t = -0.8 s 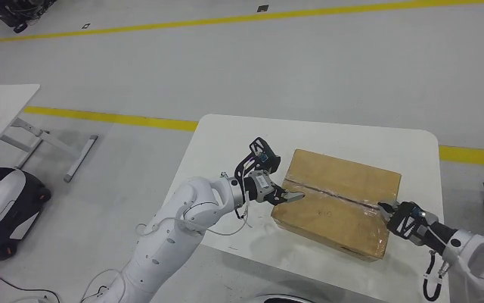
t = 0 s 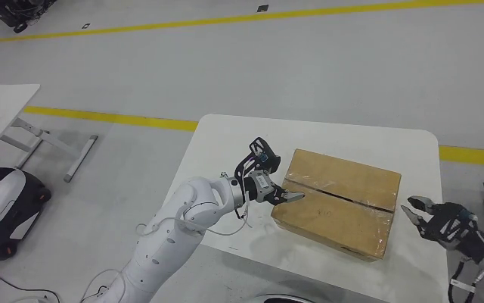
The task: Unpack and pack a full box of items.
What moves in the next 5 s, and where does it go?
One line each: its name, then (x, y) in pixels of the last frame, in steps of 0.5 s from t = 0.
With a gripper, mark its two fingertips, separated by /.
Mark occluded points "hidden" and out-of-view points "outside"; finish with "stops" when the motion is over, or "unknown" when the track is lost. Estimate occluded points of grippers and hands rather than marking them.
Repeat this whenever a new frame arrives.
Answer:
robot's left gripper: (278, 159)/(304, 199) (278, 159)/(304, 199) (263, 146)/(294, 179) (254, 143)/(286, 170) stops
robot's right gripper: (398, 210)/(409, 197) (389, 186)/(390, 186) (339, 167)/(339, 167) (311, 173)/(311, 172) (312, 183)/(312, 182) (318, 175)/(318, 174) (304, 187)/(304, 187) (312, 184)/(312, 183) (336, 179)/(337, 178) (327, 204)/(328, 203) (352, 193)/(352, 192)

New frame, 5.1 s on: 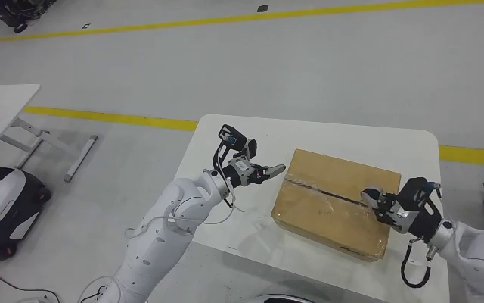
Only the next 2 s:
robot's right gripper: (359, 194)/(359, 193) (356, 200)/(356, 200) (430, 186)/(430, 186) (436, 190)/(436, 190) (436, 190)/(436, 190)

